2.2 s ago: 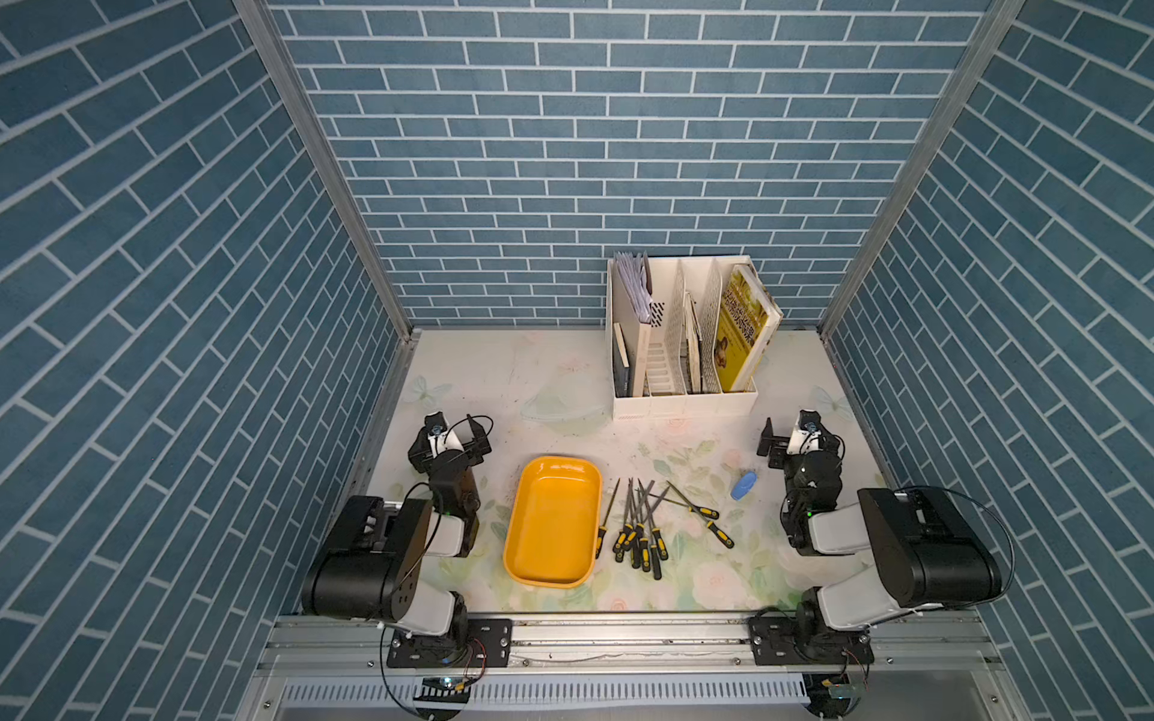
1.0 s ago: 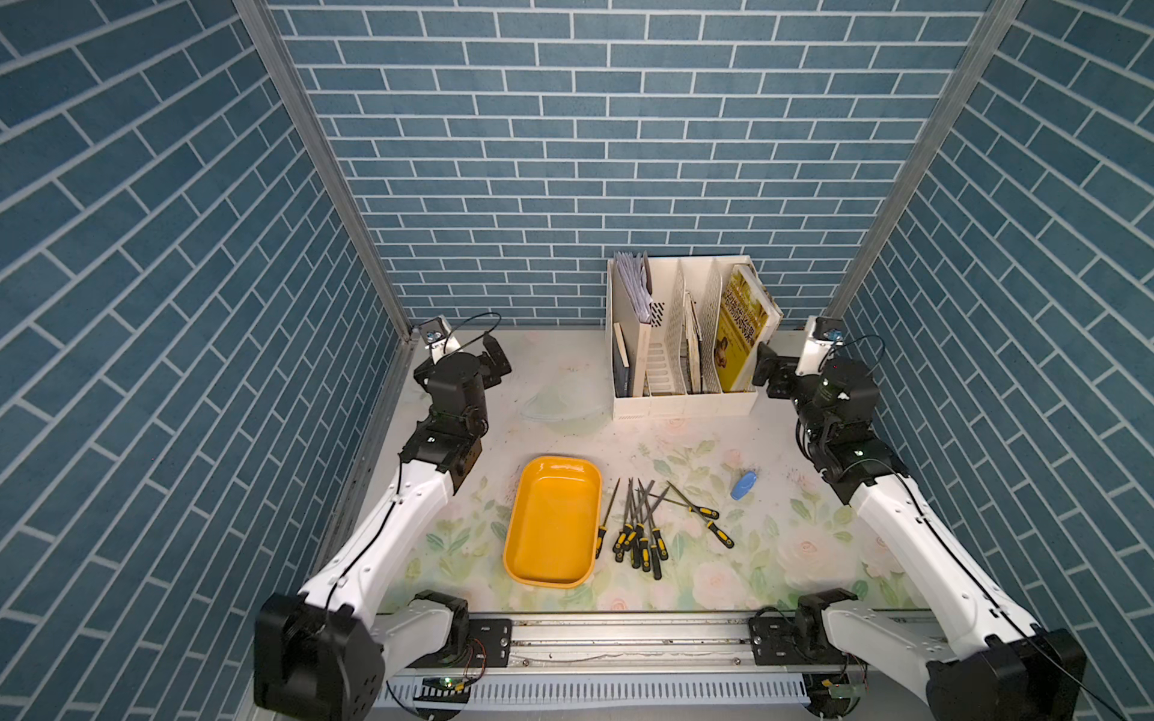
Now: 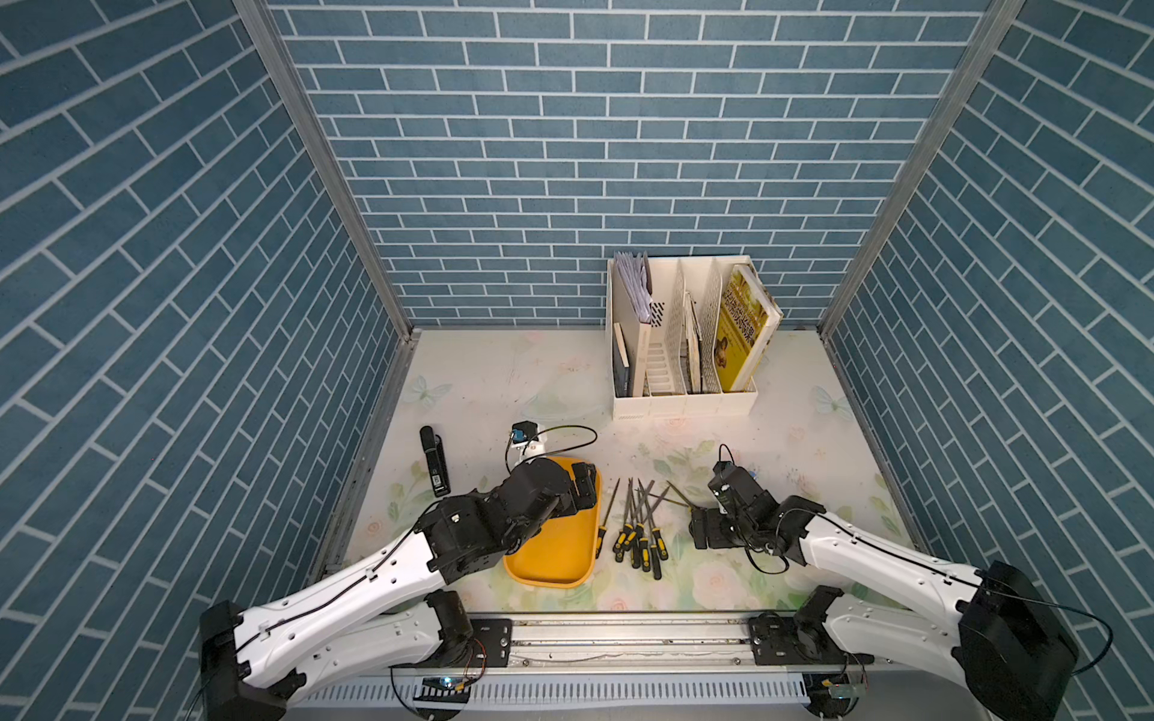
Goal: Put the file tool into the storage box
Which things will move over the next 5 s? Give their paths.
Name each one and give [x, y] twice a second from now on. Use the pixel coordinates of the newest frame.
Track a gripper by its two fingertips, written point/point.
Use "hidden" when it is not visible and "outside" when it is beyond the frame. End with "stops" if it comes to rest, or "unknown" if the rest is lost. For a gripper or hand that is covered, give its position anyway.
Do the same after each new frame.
file with black and yellow handle: [701, 516] [700, 515] [699, 514] [692, 514] [660, 516] [644, 516] [627, 526] [599, 525] [537, 494] [528, 518] [532, 524]
robot's left gripper: [547, 479]/[595, 470] [541, 482]/[588, 473] [539, 484]/[586, 475] [552, 479]/[599, 471] [599, 502]/[634, 490] [606, 514]/[631, 500] [609, 498]/[616, 494] [586, 478]/[587, 477] [535, 445]/[536, 445] [536, 478]/[537, 478] [532, 491]/[545, 491]
robot's right gripper: [690, 529]/[730, 527] [690, 542]/[717, 539] [700, 543]/[709, 542] [696, 538]/[703, 537] [666, 546]/[672, 542] [653, 545]/[659, 541] [637, 559]/[643, 554] [611, 555]/[642, 531] [633, 507]/[669, 492] [652, 513]/[689, 499] [665, 527]/[701, 514]

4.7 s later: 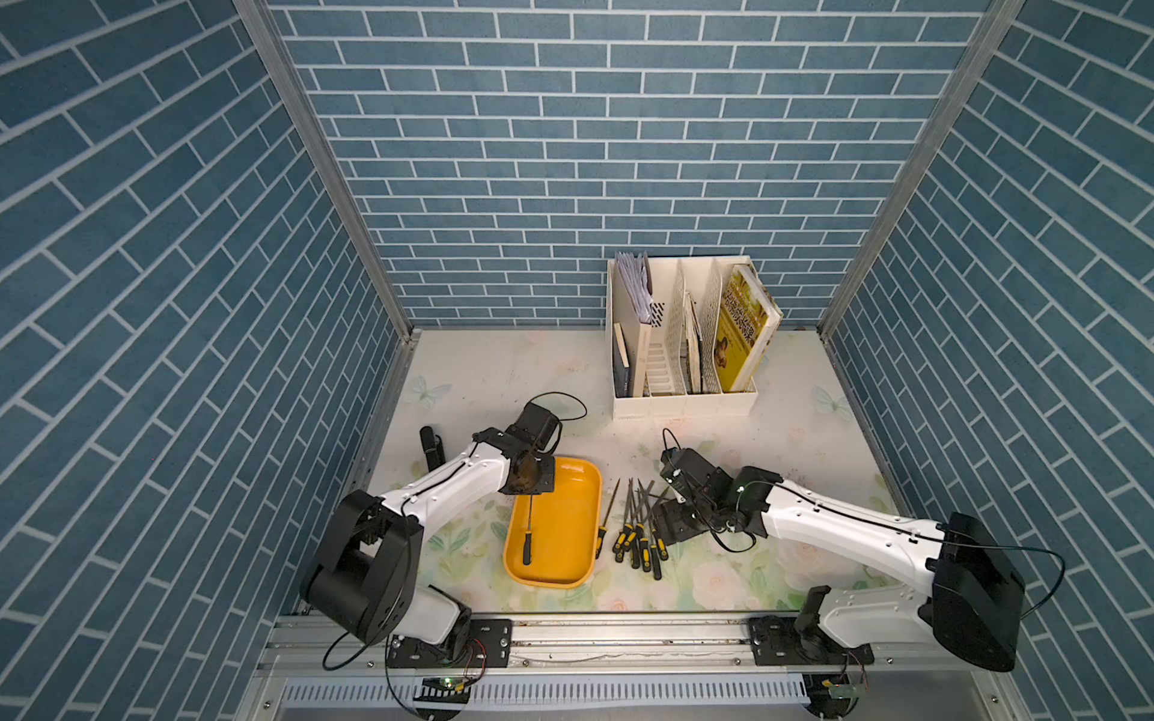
file with black and yellow handle: [683, 503] [683, 503] [683, 503] [683, 509] [683, 517] [681, 519] [680, 515] [686, 493] [661, 482] [631, 501] [612, 506]
robot's left gripper: [536, 483]/[538, 483] [531, 490]/[548, 490] [541, 468]/[566, 467] [540, 464]/[567, 463] [537, 470]/[564, 468] [536, 475]/[563, 474] [535, 476]/[562, 474] [539, 476]/[566, 474] [581, 470]/[605, 466] [587, 480]/[611, 472] [596, 477]/[601, 475]
robot's right gripper: [656, 525]/[692, 511] [671, 509]/[708, 499] [671, 485]/[706, 482] [677, 508]/[709, 506] [670, 535]/[700, 530] [683, 539]/[703, 534] [687, 541]/[694, 539] [694, 527]/[701, 524] [673, 507]/[680, 505] [642, 533]/[648, 529] [622, 537]/[628, 533]

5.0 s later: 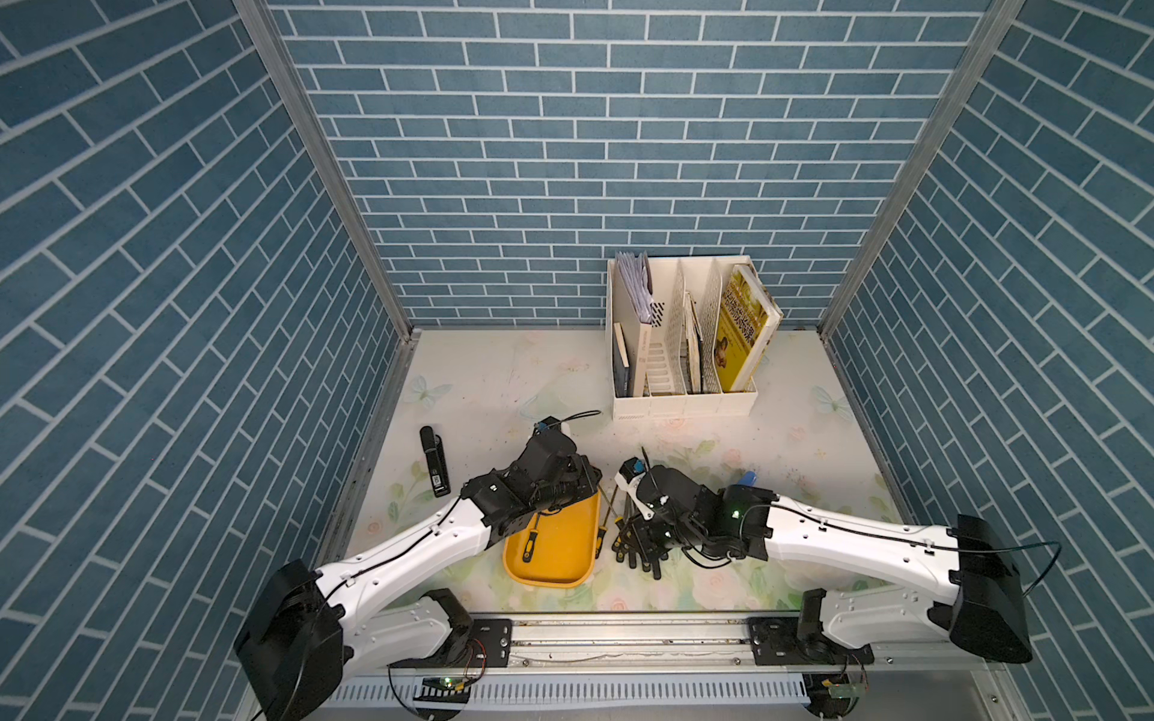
file with black and yellow handle: [611, 507] [582, 508] [554, 507] [550, 521] stops
file with black and yellow handle: [653, 523] [653, 523] [653, 523] [653, 523] [653, 523] [653, 523] [654, 520] [662, 518] [689, 522] [672, 498] [640, 505]
robot's left gripper: [597, 476]/[600, 475] [570, 459]/[571, 458] [558, 462]/[559, 462] [559, 488]/[561, 488] [547, 493]/[566, 495] [554, 468]/[575, 469] [553, 465]/[574, 465] [553, 466]/[574, 466] [555, 466]/[577, 467] [578, 469]/[603, 468] [598, 477]/[622, 472]
robot's right gripper: [621, 537]/[628, 533] [601, 533]/[635, 512] [643, 504]/[679, 491] [644, 520]/[679, 507] [650, 533]/[682, 520] [658, 541]/[680, 531] [656, 536]/[672, 529] [673, 538]/[678, 535] [703, 547]/[709, 545] [684, 516]/[690, 514] [642, 525]/[648, 522]

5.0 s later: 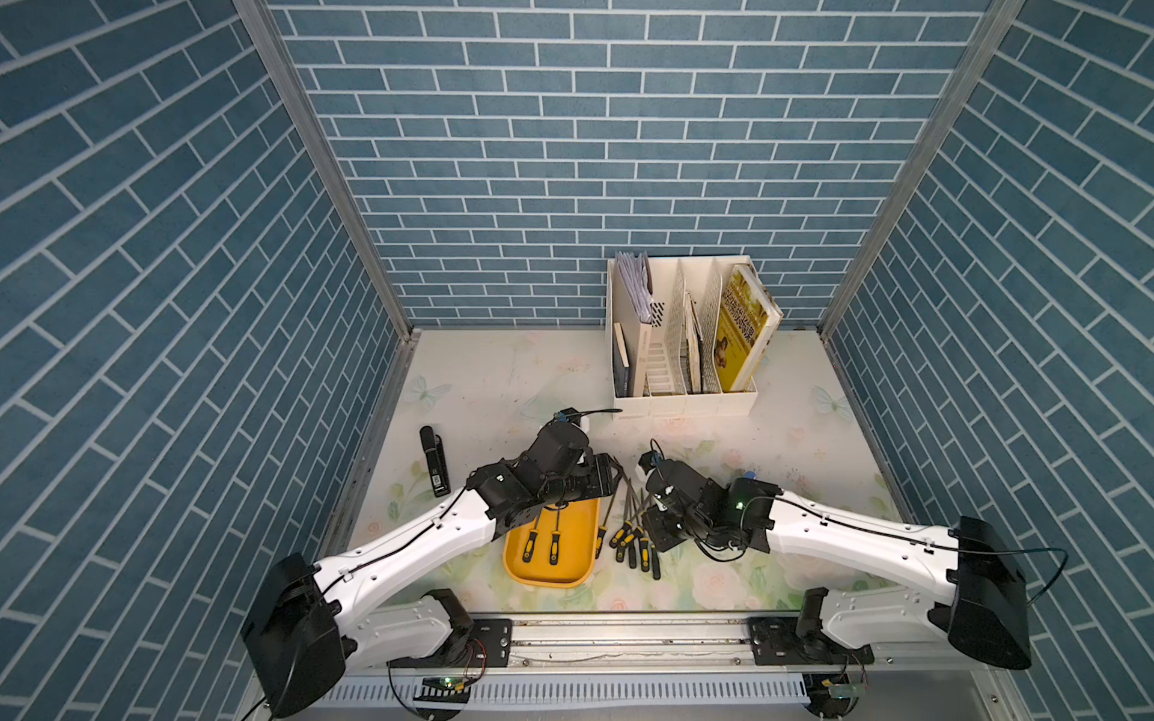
file with black and yellow handle: [642, 505] [617, 512] [575, 512] [564, 513] [555, 522] [545, 530] stops
file with black and yellow handle: [651, 537] [651, 537] [651, 537] [651, 537] [651, 537] [651, 537] [651, 537] [649, 537] [652, 538] [668, 539] [702, 529]
robot's left gripper: [598, 476]/[623, 472] [594, 475]/[602, 473] [573, 464]/[573, 464] [566, 461]/[567, 461] [570, 477]/[571, 477] [552, 489]/[553, 489] [546, 491]/[558, 492] [550, 467]/[564, 467] [548, 471]/[561, 471] [547, 471]/[561, 471] [555, 466]/[570, 466]
robot's right gripper: [644, 525]/[650, 522] [621, 535]/[627, 532] [597, 525]/[624, 510] [632, 516]/[660, 504] [636, 527]/[664, 516] [638, 535]/[666, 523] [647, 544]/[670, 535] [647, 559]/[665, 550] [652, 559]/[666, 552] [667, 561]/[676, 556] [695, 549]/[702, 546]

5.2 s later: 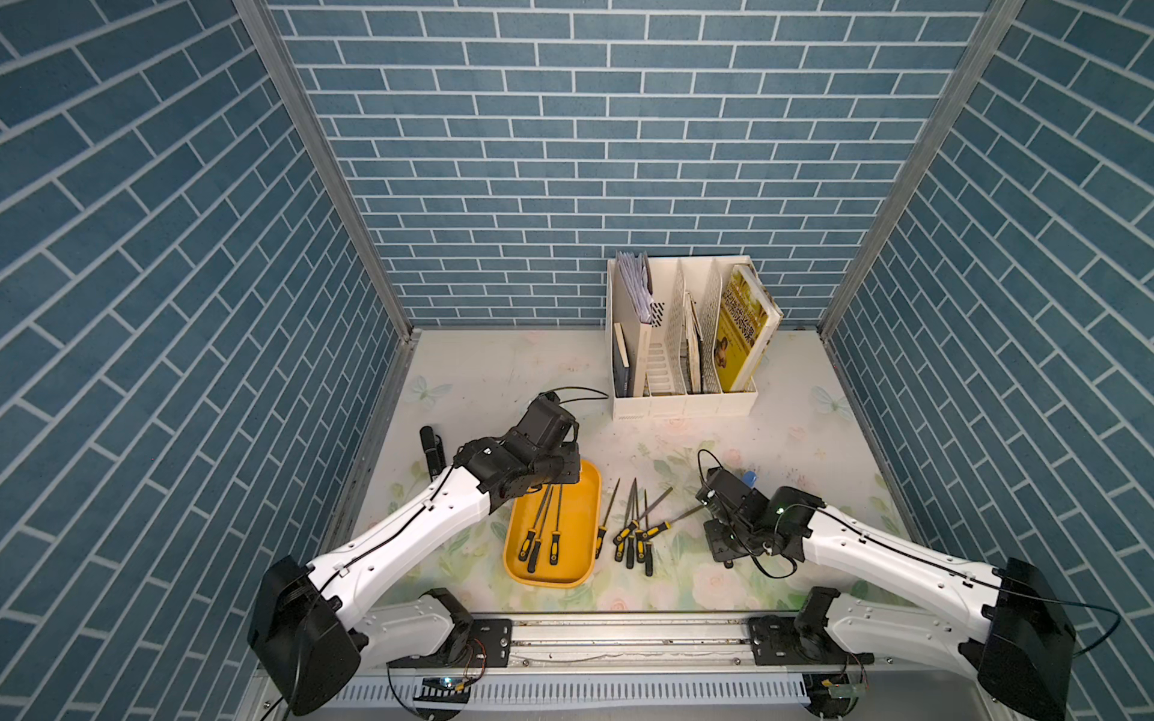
file with black and yellow handle: [716, 525] [696, 482] [657, 476] [623, 500] [607, 504] [579, 502] [559, 514] [564, 530] stops
robot's left gripper: [563, 460]/[578, 460] [573, 458]/[589, 457] [588, 442]/[608, 439] [586, 454]/[607, 450] [597, 454]/[599, 453] [558, 443]/[559, 442] [560, 462]/[561, 462] [571, 479]/[572, 479] [567, 483]/[574, 483] [568, 470]/[577, 471] [569, 456]/[580, 456]
robot's right gripper: [715, 541]/[723, 539] [701, 486]/[709, 484] [653, 503]/[659, 500] [624, 519]/[630, 516] [613, 525]/[619, 521] [603, 520]/[633, 503] [646, 524]/[678, 514] [656, 540]/[687, 531] [658, 536]/[685, 530] [666, 524]/[679, 521] [687, 526]/[694, 524]

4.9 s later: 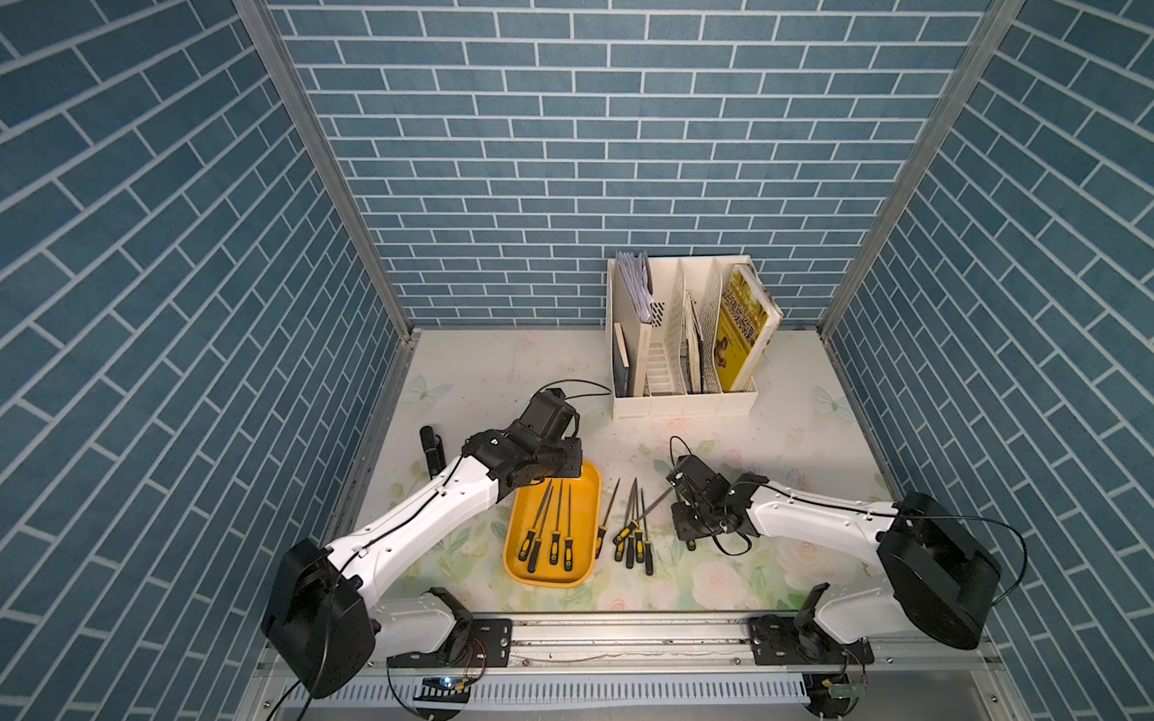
file with black and yellow handle: [685, 514] [676, 497] [650, 505] [640, 503] [602, 510] [558, 520] [544, 525] stops
file with black and yellow handle: [646, 534] [646, 534] [646, 534] [646, 534] [646, 534] [646, 534] [646, 534] [646, 534] [648, 533] [662, 530] [683, 531]
robot's left gripper: [568, 456]/[579, 456] [601, 465]/[622, 463] [618, 476]/[639, 471] [626, 475]/[629, 474] [602, 463]/[604, 463] [557, 463]/[558, 463] [551, 489]/[552, 489] [548, 492]/[557, 493] [552, 477]/[562, 477] stops
robot's right gripper: [682, 523]/[689, 522] [677, 519]/[684, 517] [648, 521]/[654, 518] [638, 519]/[644, 516] [619, 512]/[643, 501] [643, 516]/[668, 507] [644, 530]/[669, 521] [646, 549]/[669, 540] [642, 556]/[660, 549] [661, 552]/[673, 547] [677, 555]/[683, 552]

